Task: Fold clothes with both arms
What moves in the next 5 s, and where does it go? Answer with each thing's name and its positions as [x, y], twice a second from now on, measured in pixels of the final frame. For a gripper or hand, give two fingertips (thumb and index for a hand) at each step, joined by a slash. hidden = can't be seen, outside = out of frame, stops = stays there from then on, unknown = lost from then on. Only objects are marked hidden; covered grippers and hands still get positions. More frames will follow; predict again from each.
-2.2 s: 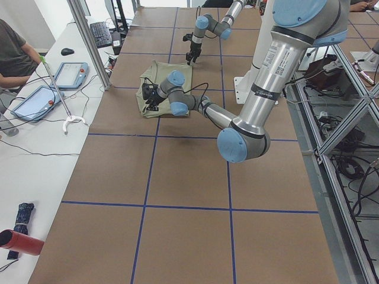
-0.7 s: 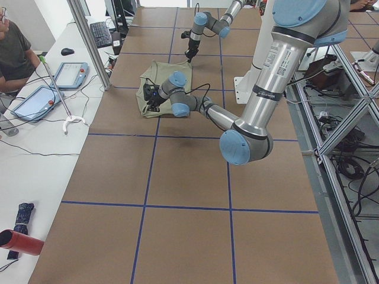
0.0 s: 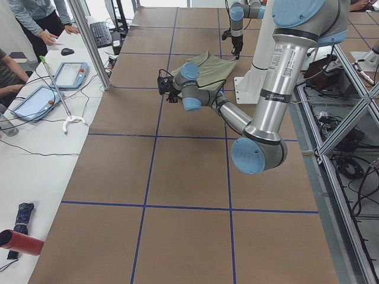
olive green shirt: [204, 75] [203, 77] [202, 78] [202, 78] [202, 78] [201, 78] [196, 81] [189, 85] [181, 88] [174, 91] [174, 91]
standing person's left hand (as seen in image): [57, 37]/[55, 43] [64, 42]/[67, 47] [69, 46]/[75, 49] stops
robot's left gripper: [166, 101]/[164, 94] [182, 97]/[179, 89] [198, 101]/[194, 92] [201, 105]/[197, 97] [198, 106]/[195, 100] [193, 105]/[192, 105] [171, 104]/[170, 103] [138, 93]/[138, 93] [138, 94]/[137, 91] [151, 95]/[150, 88] [153, 100]/[152, 92]
robot's right gripper: [233, 59]/[233, 59] [244, 63]/[247, 59] [219, 57]/[227, 53] [199, 54]/[207, 51] [196, 55]/[204, 51] [196, 56]/[204, 53] [196, 57]/[203, 53] [195, 58]/[203, 55] [195, 61]/[203, 58] [205, 71]/[209, 65] [212, 79]/[211, 70]

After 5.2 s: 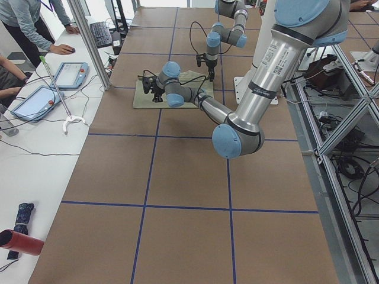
robot's left gripper: [154, 101]/[153, 94] [155, 103]/[154, 95] [156, 101]/[154, 93] [156, 97]/[155, 89] [156, 96]/[155, 88] [158, 98]/[157, 90] [159, 99]/[158, 91] stops
robot's right gripper: [212, 82]/[210, 73] [211, 80]/[208, 71] [209, 76]/[207, 67] [211, 67]/[209, 58] [204, 68]/[202, 59] [189, 75]/[187, 66] [178, 74]/[177, 65] [173, 68]/[172, 60] [176, 67]/[178, 59] [189, 73]/[197, 68] [199, 76]/[208, 73]

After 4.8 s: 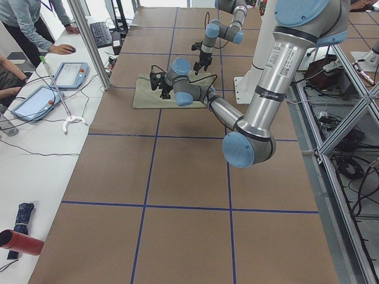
robot's left gripper: [161, 97]/[160, 89] [161, 97]/[160, 89] [161, 97]/[160, 89] [162, 97]/[161, 89] [163, 97]/[162, 89] [164, 98]/[162, 90] [169, 96]/[167, 88] [189, 96]/[186, 89] [206, 103]/[202, 96] [215, 105]/[212, 99] [217, 105]/[214, 101]
robot's right gripper: [196, 75]/[204, 71] [201, 77]/[210, 74] [204, 78]/[213, 75] [206, 79]/[214, 76] [207, 79]/[212, 77] [205, 77]/[205, 77] stops

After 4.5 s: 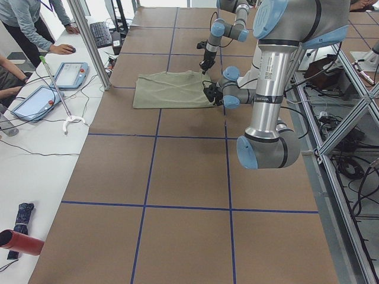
olive green shirt: [174, 91] [174, 91] [174, 91] [180, 89] [190, 86] [191, 86] [187, 88] [184, 90] [181, 90] [179, 90] [178, 89]
robot's left gripper: [215, 105]/[211, 99] [217, 106]/[214, 101] [216, 102]/[216, 102] [217, 94]/[217, 94] [230, 80]/[230, 80] [221, 72]/[221, 71] [197, 80]/[197, 80] [184, 88]/[184, 87] [167, 98]/[167, 98] [151, 112]/[150, 106] [147, 112]/[147, 105]
robot's right gripper: [204, 74]/[205, 74] [204, 74]/[205, 74] [204, 74]/[205, 74] [206, 72]/[206, 72] [220, 62]/[220, 62] [211, 53]/[211, 53] [190, 60]/[190, 60] [178, 67]/[179, 67] [170, 74]/[171, 74] [152, 69]/[159, 66] [153, 55]/[160, 51]

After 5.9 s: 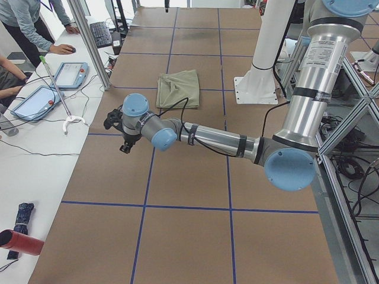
standing person's left hand (as seen in image): [69, 46]/[75, 49] [67, 45]/[72, 48] [65, 41]/[70, 44] [63, 30]/[67, 34] [61, 18]/[63, 23] outside outside outside outside outside outside
robot's left gripper: [130, 148]/[134, 141] [125, 170]/[131, 161] [129, 179]/[139, 163] [130, 179]/[141, 162] [130, 179]/[140, 162] [129, 176]/[140, 159] [128, 171]/[140, 155] [127, 167]/[140, 151] [132, 164]/[144, 148] [139, 172]/[149, 155] [136, 181]/[147, 163]
robot's right gripper: [167, 15]/[168, 10] [173, 11]/[174, 7] [176, 11]/[176, 7] stops

